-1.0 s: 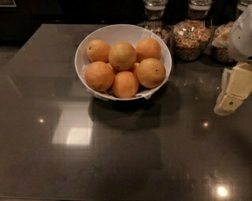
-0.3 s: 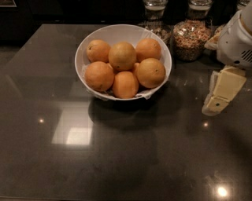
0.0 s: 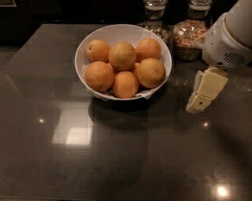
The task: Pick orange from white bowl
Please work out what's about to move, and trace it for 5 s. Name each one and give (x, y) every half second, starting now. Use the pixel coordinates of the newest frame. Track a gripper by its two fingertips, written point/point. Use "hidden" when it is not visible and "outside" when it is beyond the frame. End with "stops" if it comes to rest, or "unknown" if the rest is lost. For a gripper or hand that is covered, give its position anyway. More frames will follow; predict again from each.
robot gripper with cream fingers: (191, 110)/(194, 44) (172, 99)/(180, 39) (163, 93)/(174, 39) (159, 90)/(171, 41) (156, 87)/(169, 43) (155, 80)/(165, 49) (148, 84)/(159, 50) (142, 88)/(153, 51) (139, 89)/(150, 53) (139, 90)/(150, 56) (139, 91)/(152, 58)

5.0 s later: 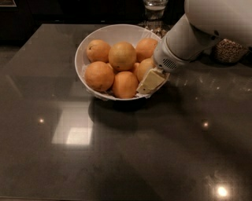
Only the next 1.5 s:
robot gripper with cream fingers: (139, 91)/(152, 58) (141, 89)/(152, 60) (141, 88)/(152, 60) (143, 86)/(153, 57)

